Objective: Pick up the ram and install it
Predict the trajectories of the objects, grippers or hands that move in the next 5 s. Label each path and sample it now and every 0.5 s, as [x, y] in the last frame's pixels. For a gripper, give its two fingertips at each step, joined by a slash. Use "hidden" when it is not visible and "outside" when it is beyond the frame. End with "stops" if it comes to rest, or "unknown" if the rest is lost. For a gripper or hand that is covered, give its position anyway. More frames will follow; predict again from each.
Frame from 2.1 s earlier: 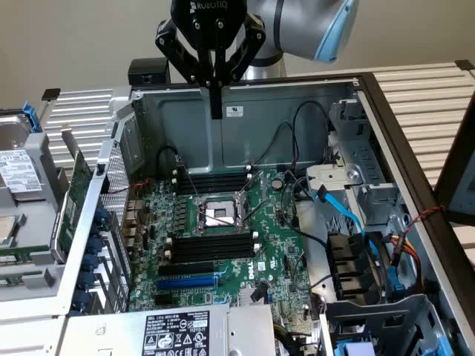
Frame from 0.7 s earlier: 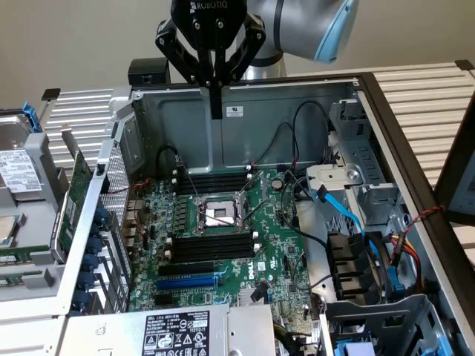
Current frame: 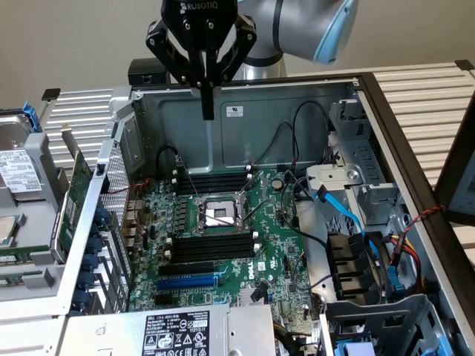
black Robotiq gripper: [206, 119]/[212, 119] [194, 120]/[200, 120] [180, 122]/[186, 122] [164, 123]/[170, 123] [146, 125]/[152, 125] [128, 126]/[134, 126] [110, 128]/[116, 128] [92, 129]/[98, 129] [74, 131]/[80, 131] [55, 132]/[61, 132] [37, 134]/[43, 134]

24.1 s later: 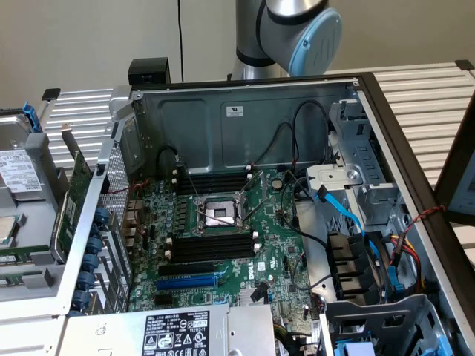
black Robotiq gripper: outside outside outside outside outside outside outside [0, 234]/[1, 222] [0, 243]/[2, 229] [0, 252]/[3, 237] [0, 260]/[5, 244]

